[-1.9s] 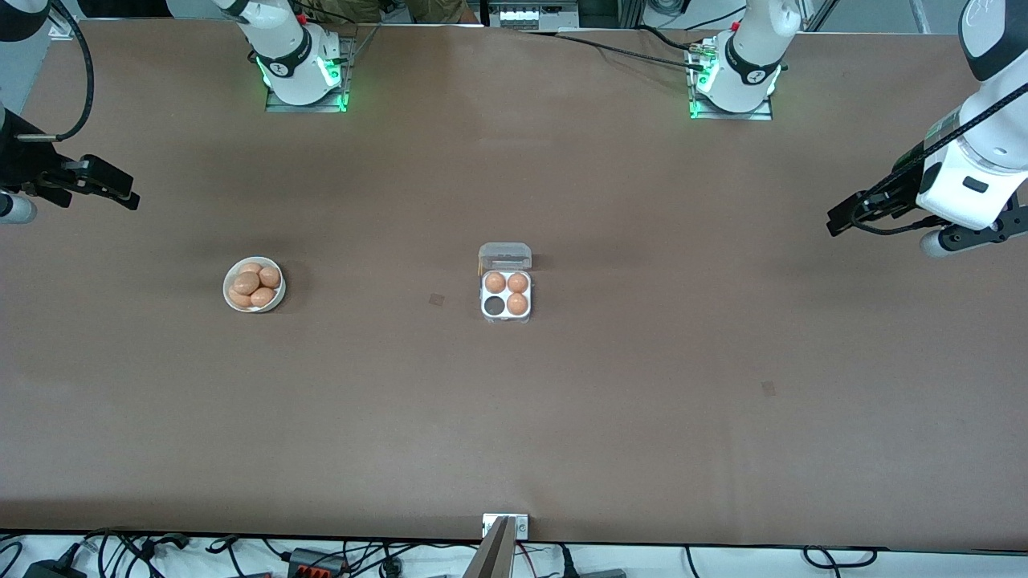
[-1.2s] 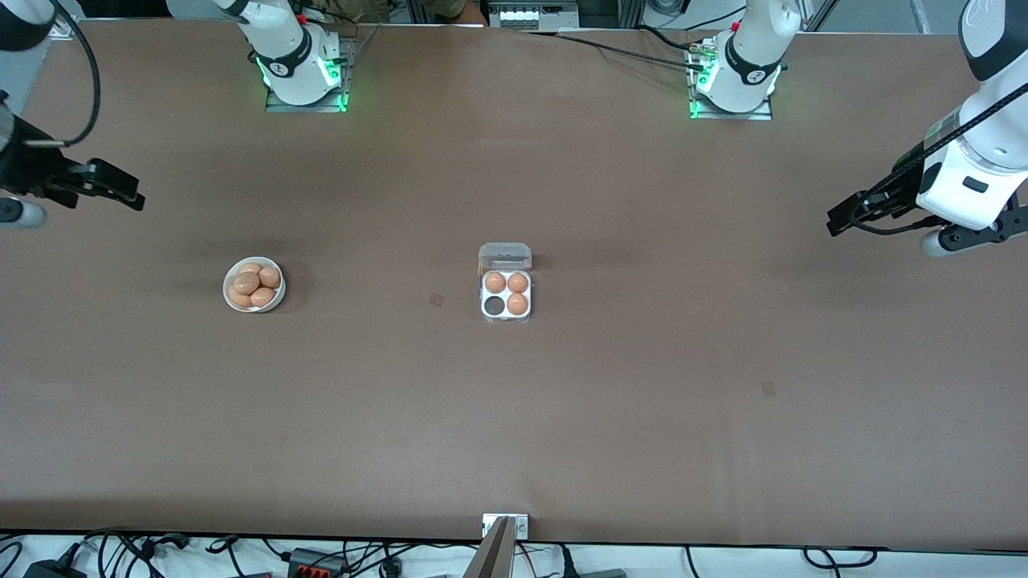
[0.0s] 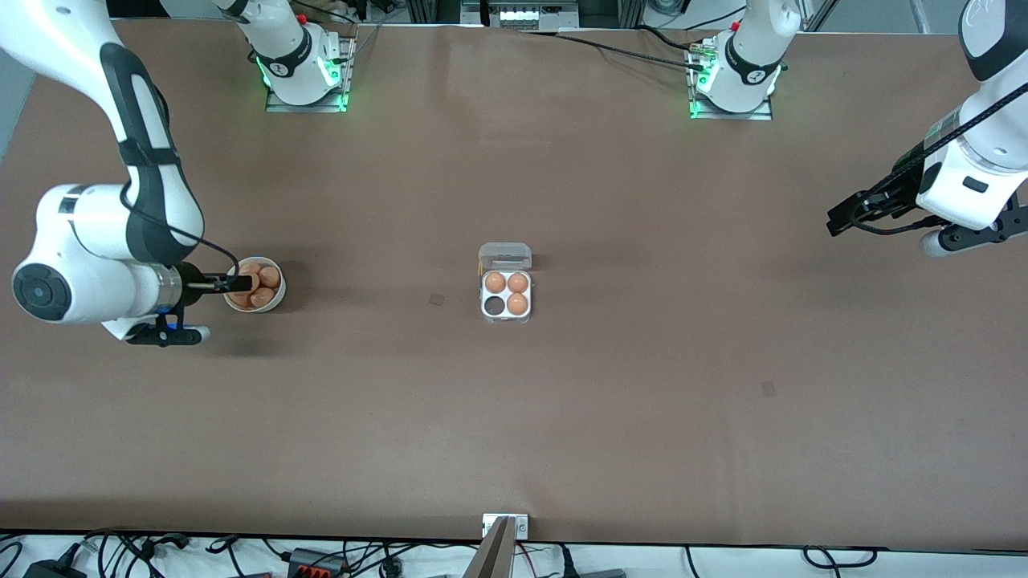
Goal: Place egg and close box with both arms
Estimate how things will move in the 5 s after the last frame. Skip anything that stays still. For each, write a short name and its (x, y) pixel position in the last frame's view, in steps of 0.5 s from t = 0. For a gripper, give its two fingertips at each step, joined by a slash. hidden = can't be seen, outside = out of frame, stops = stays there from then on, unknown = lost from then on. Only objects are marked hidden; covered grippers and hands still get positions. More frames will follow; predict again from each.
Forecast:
brown egg: (246, 283) (246, 283) (246, 283) (246, 283) (249, 283) (239, 288) (241, 295) (324, 312) (408, 329) (452, 319) (491, 310)
robot's left gripper: (832, 230)/(889, 214) (832, 230)/(889, 214) (832, 230)/(889, 214) (832, 230)/(889, 214) (832, 230)/(889, 214) (832, 230)/(889, 214) (836, 230)/(880, 218) (853, 226)/(860, 224) stops
robot's right gripper: (201, 280)/(246, 281) (217, 281)/(258, 284) (223, 282)/(261, 285) (231, 282)/(262, 285) (236, 283)/(260, 285) (238, 284)/(257, 285) (213, 299)/(235, 298) (309, 328)/(332, 321) (396, 333)/(420, 328) (455, 318)/(478, 314) (476, 314)/(498, 311)

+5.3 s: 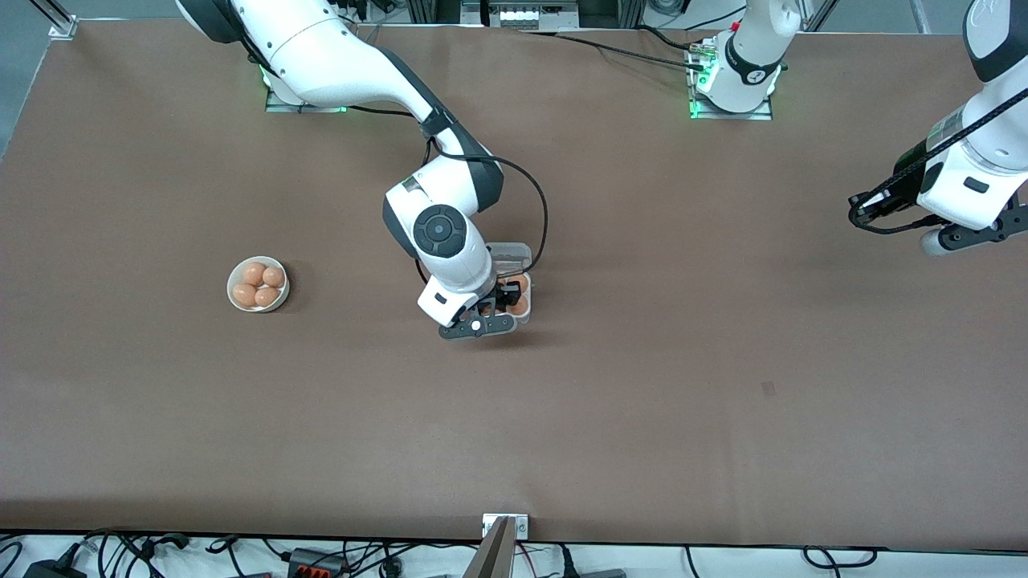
robot's left gripper: (855, 221)/(857, 220) (855, 220)/(857, 220) (855, 220)/(858, 219) (855, 218)/(858, 218) (855, 216)/(857, 215) (856, 215)/(856, 215) (817, 206)/(817, 206) (724, 207)/(724, 207) (612, 241)/(613, 241) (550, 236)/(550, 237) (535, 228)/(536, 228)
robot's right gripper: (478, 312)/(500, 309) (481, 306)/(502, 303) (476, 303)/(498, 300) (475, 302)/(499, 300) (458, 307)/(503, 303) (346, 315)/(399, 319) (219, 316)/(276, 320) (120, 317)/(178, 324) (31, 268)/(94, 273) (56, 229)/(118, 233) (72, 211)/(132, 214)

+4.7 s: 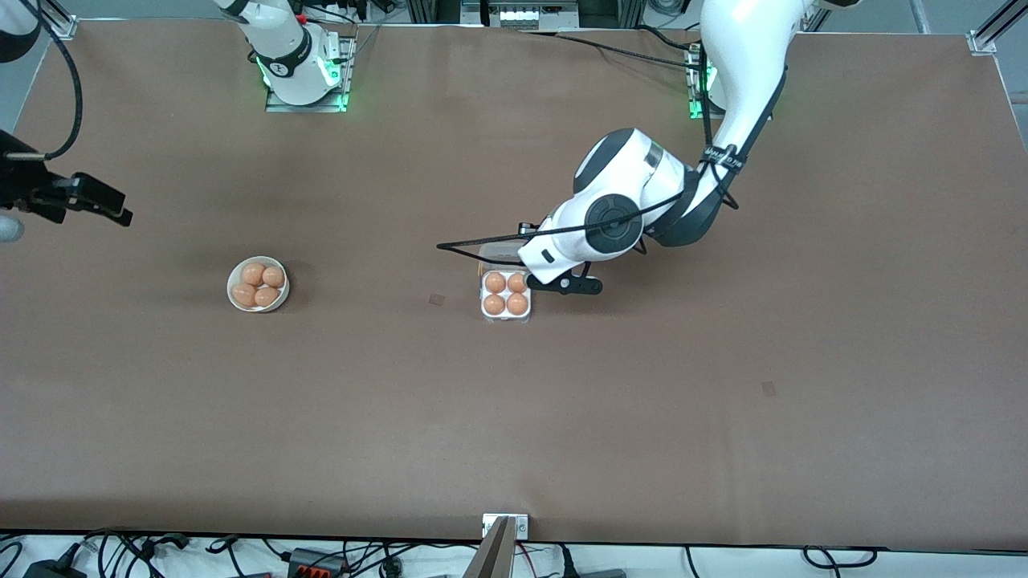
robot's left gripper: (543, 235)/(543, 235) (526, 224)/(526, 224) (513, 232)/(514, 233) (511, 261)/(511, 261) (523, 262)/(523, 263) (595, 251)/(595, 251) (720, 241)/(721, 241) (827, 244)/(828, 244) (841, 247)/(841, 246) (844, 235)/(860, 232) (822, 230)/(877, 220)

